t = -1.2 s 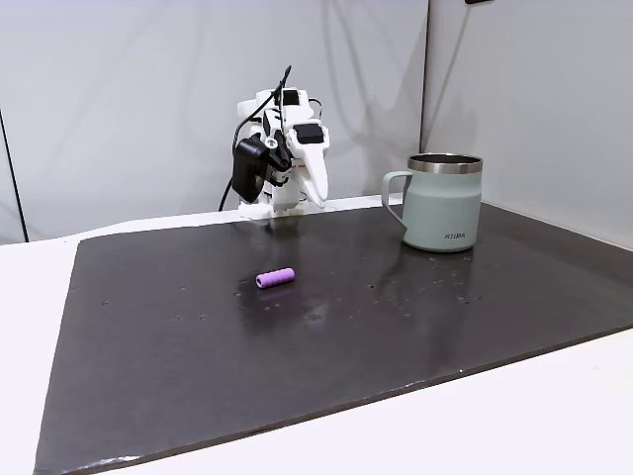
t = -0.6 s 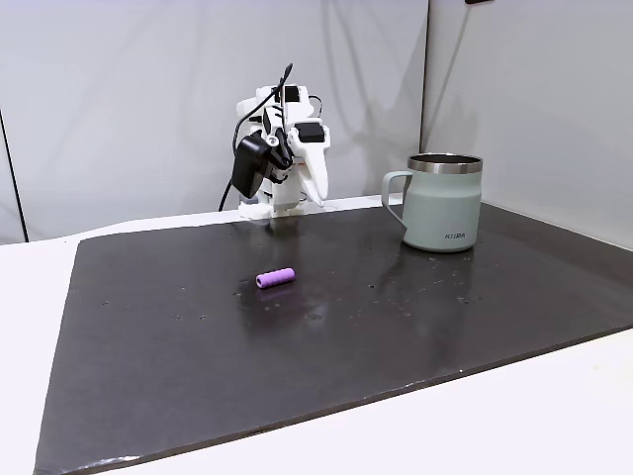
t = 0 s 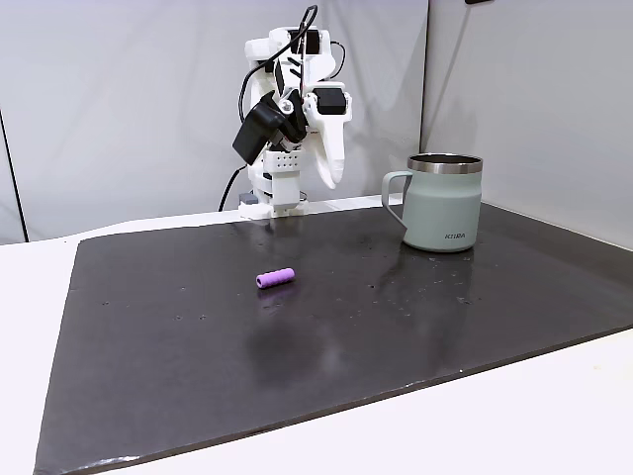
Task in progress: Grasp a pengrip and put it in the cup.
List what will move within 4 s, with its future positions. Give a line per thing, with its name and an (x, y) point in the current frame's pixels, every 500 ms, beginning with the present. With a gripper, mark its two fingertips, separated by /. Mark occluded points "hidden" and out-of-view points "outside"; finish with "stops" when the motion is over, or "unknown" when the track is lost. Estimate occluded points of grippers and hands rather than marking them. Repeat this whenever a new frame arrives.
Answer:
purple pen grip: (275, 278) (275, 278) (275, 278) (275, 278) (275, 278) (273, 276) (288, 222) (361, 132) (428, 117)
white robot gripper: (337, 182)/(332, 189) (339, 223)/(333, 225) (322, 238)/(315, 233) (304, 252)/(298, 241) (291, 274)/(283, 256) (279, 288)/(274, 271) (289, 229)/(286, 222) (367, 136)/(357, 132) (436, 119)/(422, 118)

